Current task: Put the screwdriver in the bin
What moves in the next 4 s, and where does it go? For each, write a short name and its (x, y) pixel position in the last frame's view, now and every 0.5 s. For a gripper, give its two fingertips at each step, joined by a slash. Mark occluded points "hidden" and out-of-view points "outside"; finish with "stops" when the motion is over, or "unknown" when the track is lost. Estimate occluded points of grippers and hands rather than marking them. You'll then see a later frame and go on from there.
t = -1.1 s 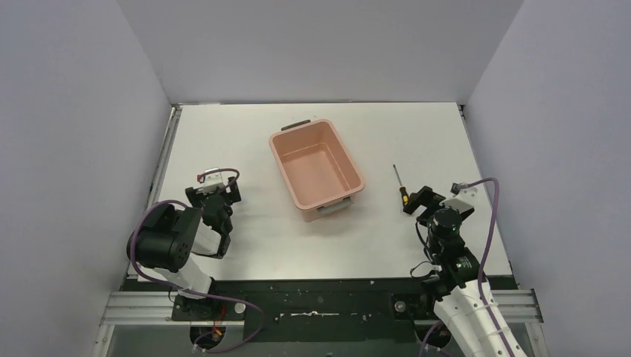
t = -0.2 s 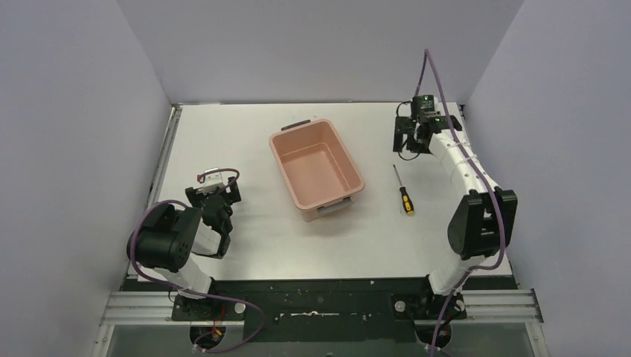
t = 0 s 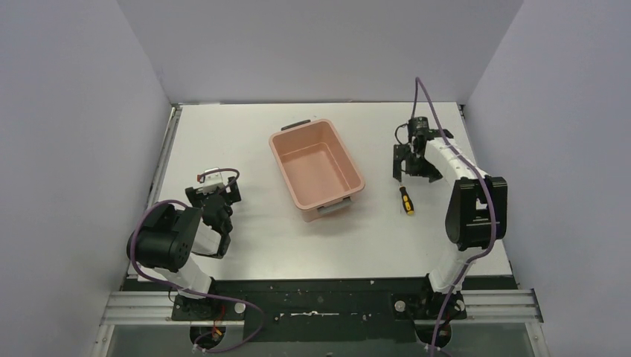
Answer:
screwdriver with black and yellow handle: (403, 190) (405, 184) (409, 140) (357, 129) (313, 164) hidden (313, 184) stops
right gripper: (397, 178)/(436, 178) (401, 195)/(417, 194) (406, 148)/(418, 148) (353, 136)/(365, 136) (311, 176)/(324, 173) (309, 196)/(327, 191) (296, 171)/(337, 161) (358, 154)/(409, 150) (395, 196)/(445, 199)

